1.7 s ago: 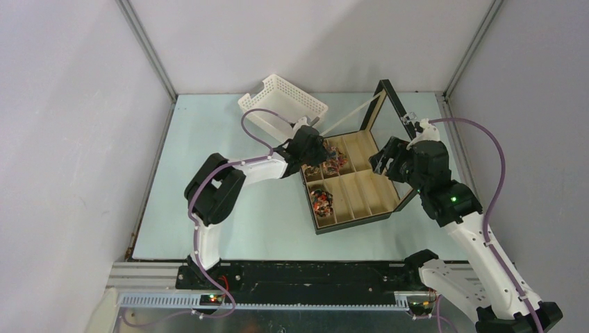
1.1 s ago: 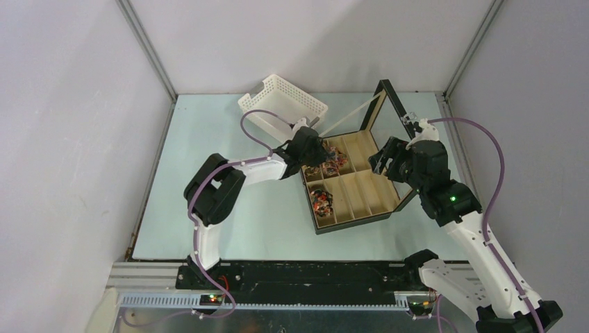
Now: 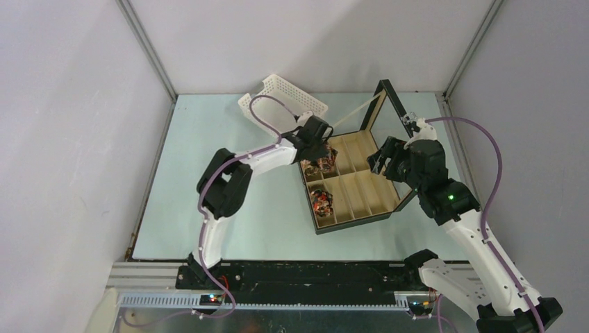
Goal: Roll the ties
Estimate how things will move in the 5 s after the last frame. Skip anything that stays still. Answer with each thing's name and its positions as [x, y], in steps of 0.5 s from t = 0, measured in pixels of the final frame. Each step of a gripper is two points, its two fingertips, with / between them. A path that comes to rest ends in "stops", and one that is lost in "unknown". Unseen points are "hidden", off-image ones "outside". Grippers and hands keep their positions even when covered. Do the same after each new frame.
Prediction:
robot's left gripper: [320, 155]/[323, 154] [321, 156]/[324, 155] [318, 156]/[327, 155] [314, 156]/[334, 153] [306, 155]/[330, 153] [304, 134]/[319, 133] [315, 128]/[321, 127] [319, 127]/[325, 127] [320, 137]/[321, 137] stops
robot's right gripper: [369, 158]/[387, 163] [370, 158]/[388, 163] [371, 157]/[390, 162] [371, 157]/[390, 162] [369, 158]/[388, 162] [359, 161]/[371, 161] [350, 168]/[351, 168] [336, 171]/[336, 171] [330, 171]/[330, 171] [329, 175]/[329, 175] [327, 176]/[327, 176]

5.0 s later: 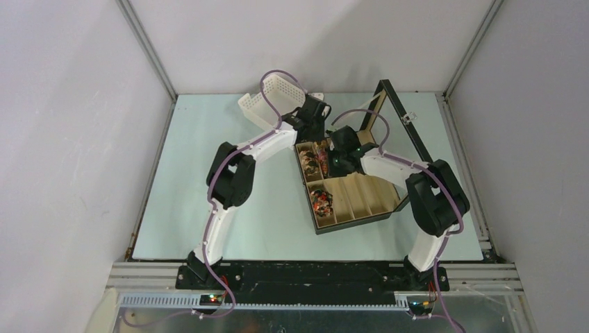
robot's right gripper: [327, 176]/[327, 176] [326, 174]/[326, 174] [326, 167]/[326, 167] [326, 160]/[326, 160] [329, 158]/[329, 158] [329, 175]/[329, 175] [329, 174]/[329, 174] [328, 167]/[328, 167] [328, 161]/[328, 161] [330, 161]/[331, 161] [330, 171]/[331, 171]

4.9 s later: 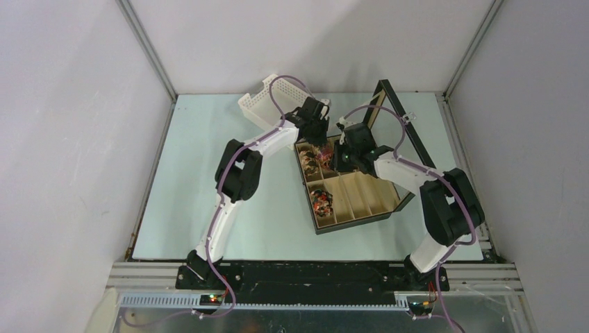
robot's left gripper: [327, 145]/[327, 145] [327, 145]/[327, 145] [327, 146]/[327, 146] [329, 145]/[329, 145] [330, 145]/[330, 145] [329, 145]/[329, 145] [326, 146]/[332, 147] [326, 141]/[335, 142] [321, 133]/[332, 135] [310, 121]/[321, 123] [293, 138]/[300, 138]
robot's right gripper: [330, 167]/[331, 167] [331, 172]/[331, 172] [330, 173]/[330, 173] [330, 168]/[330, 168] [328, 166]/[328, 166] [329, 160]/[339, 160] [337, 164]/[337, 164] [338, 166]/[338, 166] [339, 164]/[339, 164] [342, 161]/[348, 161] [352, 195]/[361, 196]

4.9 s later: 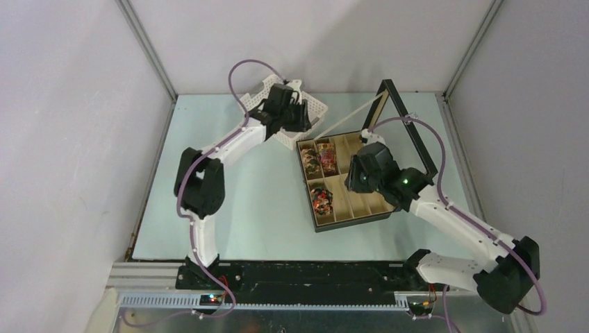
red multicolored patterned tie: [328, 159] [327, 158] [326, 158] [315, 166] [291, 187] [293, 195] stops
black compartment box with glass lid: [363, 165] [362, 164] [362, 163] [350, 164] [323, 166] [319, 165] [318, 160] stops
white plastic basket: [283, 110] [282, 110] [282, 110] [275, 111] [259, 113] stops
brown floral rolled tie: [310, 161] [309, 161] [309, 160] [300, 172] [281, 202] [289, 213] [293, 211] stops
black and red floral rolled tie: [321, 201] [321, 201] [321, 201] [322, 206] [326, 220] [338, 217] [342, 210] [344, 204] stops
robot's left gripper: [303, 125]/[310, 126] [268, 142]/[277, 140] [257, 146]/[266, 145] [259, 149]/[268, 147] [256, 154]/[265, 152] [245, 164]/[254, 162] [249, 163]/[256, 161] [257, 163]/[259, 163] [274, 177]/[274, 177] [273, 183]/[273, 183] [277, 184]/[277, 184]
robot's right gripper: [347, 181]/[353, 181] [348, 216]/[362, 223] [341, 219]/[349, 226] [348, 217]/[349, 217] [358, 220]/[359, 220] [366, 206]/[367, 206] [363, 188]/[376, 185] [359, 171]/[365, 170] [315, 189]/[315, 189] stops

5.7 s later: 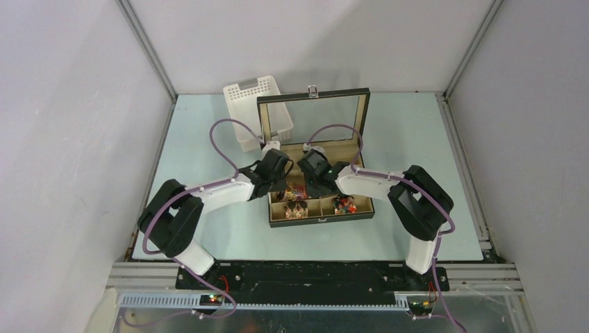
robot's left gripper: [282, 184]/[282, 184] [279, 184]/[279, 184] [273, 190]/[273, 190] [279, 196]/[279, 196] [281, 196]/[281, 196] [282, 196]/[282, 196] [283, 196]/[283, 196] [287, 194]/[287, 194] [292, 189]/[292, 189] [288, 190]/[288, 190] [287, 190]/[287, 190]
robot's right gripper: [311, 192]/[311, 192] [309, 192]/[309, 192] [309, 192]/[309, 192] [309, 192]/[309, 192] [304, 193]/[304, 193] [299, 194]/[299, 194] [294, 192]/[294, 192] [302, 189]/[303, 189] [317, 184]/[318, 185] stops

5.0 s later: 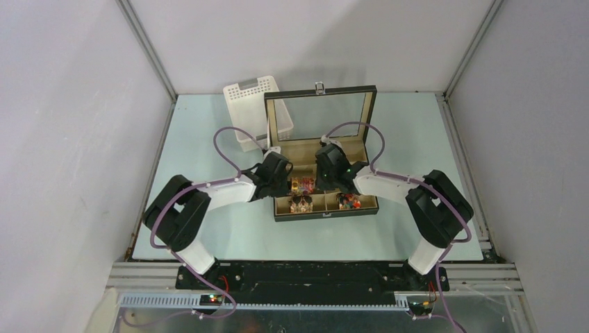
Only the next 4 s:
robot's left gripper: [287, 190]/[287, 190] [288, 190]/[288, 190] [288, 189]/[288, 189] [288, 189]/[288, 189] [287, 189]/[287, 189] [276, 186]/[276, 185] [258, 176]/[259, 176] [216, 180]/[234, 172] [198, 194]/[220, 181]
robot's right gripper: [317, 184]/[317, 184] [311, 188]/[311, 188] [302, 189]/[302, 189] [302, 188]/[303, 188] [317, 177]/[320, 177] [318, 179]/[322, 179] [319, 174]/[326, 174] [352, 165]/[369, 166] [390, 184]/[412, 194]

